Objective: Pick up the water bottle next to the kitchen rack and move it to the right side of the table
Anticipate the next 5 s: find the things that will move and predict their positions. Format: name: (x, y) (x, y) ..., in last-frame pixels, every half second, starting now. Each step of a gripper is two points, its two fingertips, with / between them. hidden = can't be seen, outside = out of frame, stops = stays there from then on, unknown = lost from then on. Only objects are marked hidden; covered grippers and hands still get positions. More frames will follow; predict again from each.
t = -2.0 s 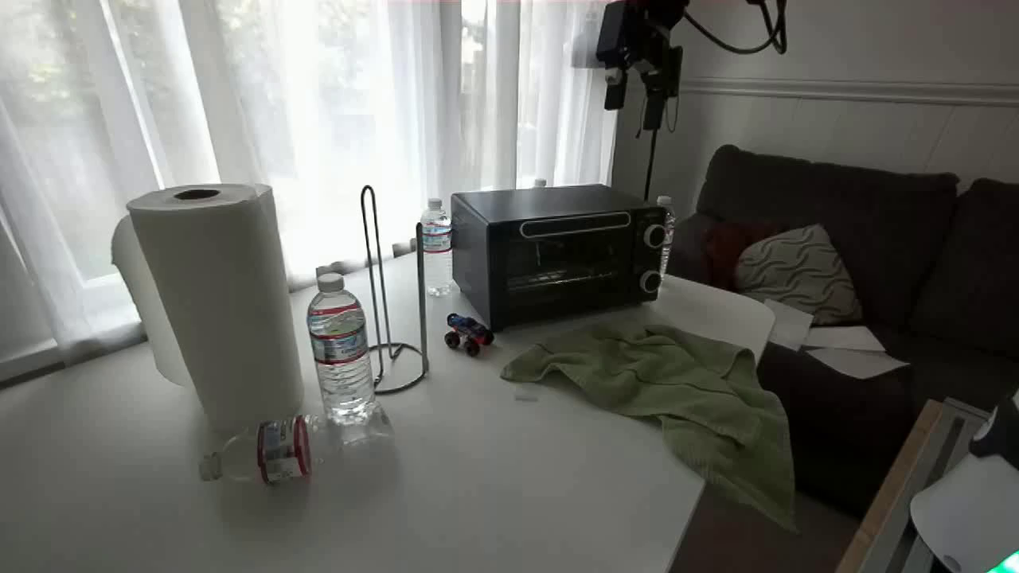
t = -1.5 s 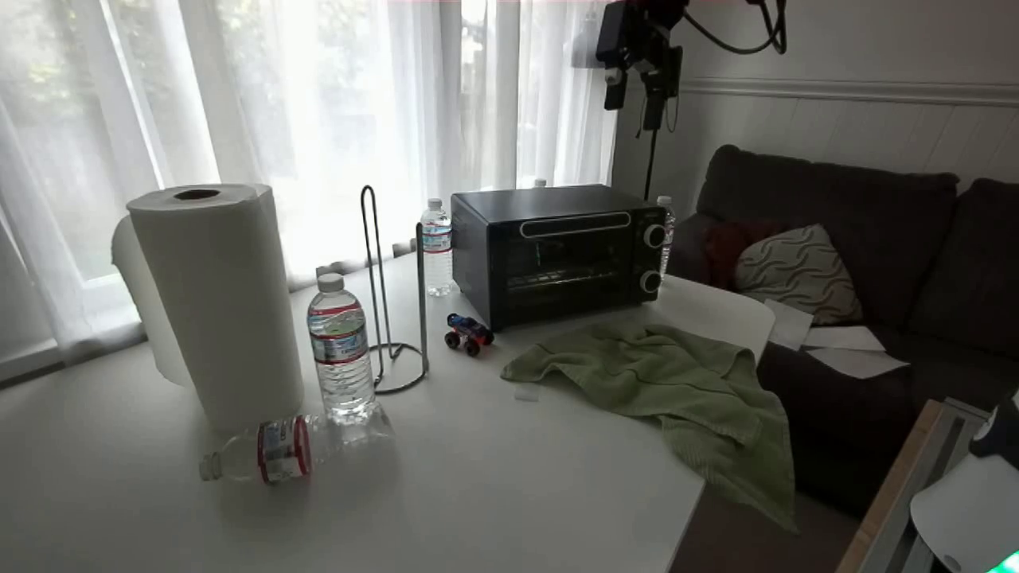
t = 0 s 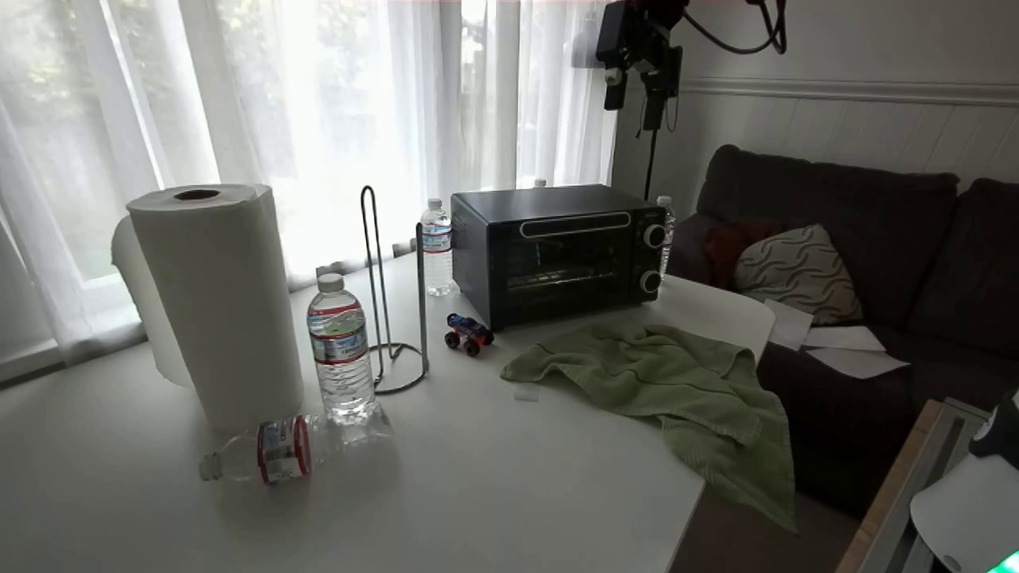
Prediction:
gripper: (652, 129)/(617, 113) (612, 100)/(567, 81) (543, 62)/(471, 42) (482, 94)/(402, 99) (469, 94)/(389, 98) (404, 160)/(321, 173) (397, 239)/(322, 261) (393, 255)/(321, 275) (386, 257)/(314, 277) (371, 262)/(303, 281) (352, 286)/(323, 295)

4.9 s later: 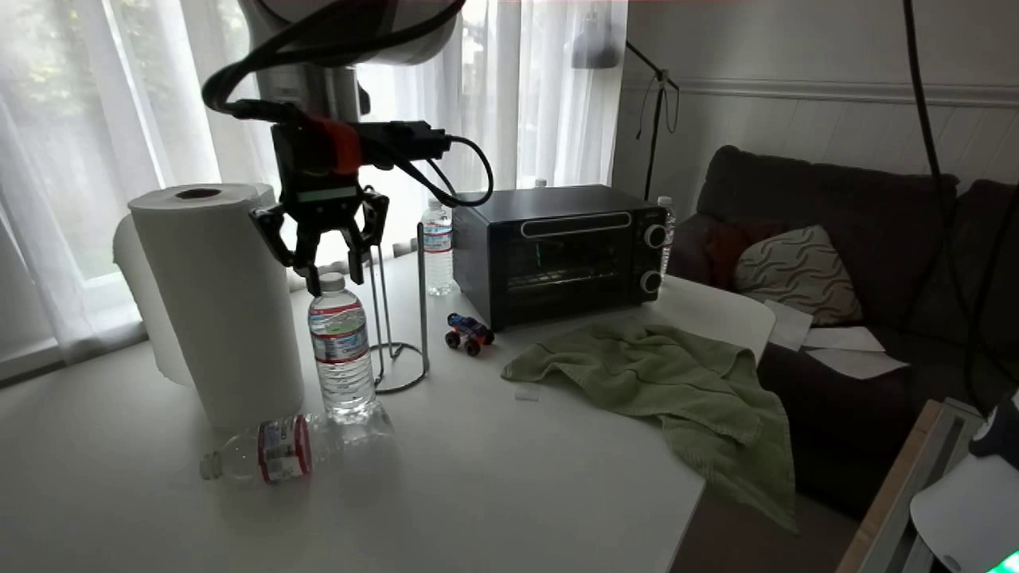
full clear water bottle with white cap: (341, 350) (342, 349) (361, 329) (358, 311) (317, 312) (225, 331) (146, 361) (131, 434) (35, 525) hidden hidden
gripper: (357, 281)/(318, 293) (345, 287)/(321, 295) (362, 259)/(338, 268) (377, 225)/(350, 235) (316, 221)/(290, 238) (194, 228)/(168, 248) (127, 253)/(100, 274) (131, 336)/(107, 364) (10, 481)/outside outside outside

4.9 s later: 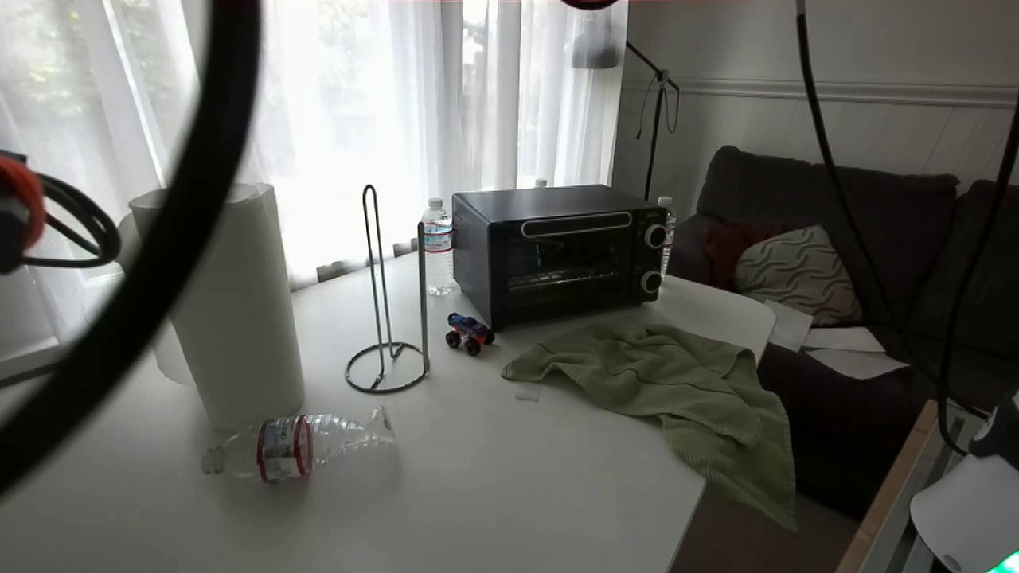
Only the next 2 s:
gripper: outside outside outside (250, 419)/(133, 505) (292, 427)/(180, 510)

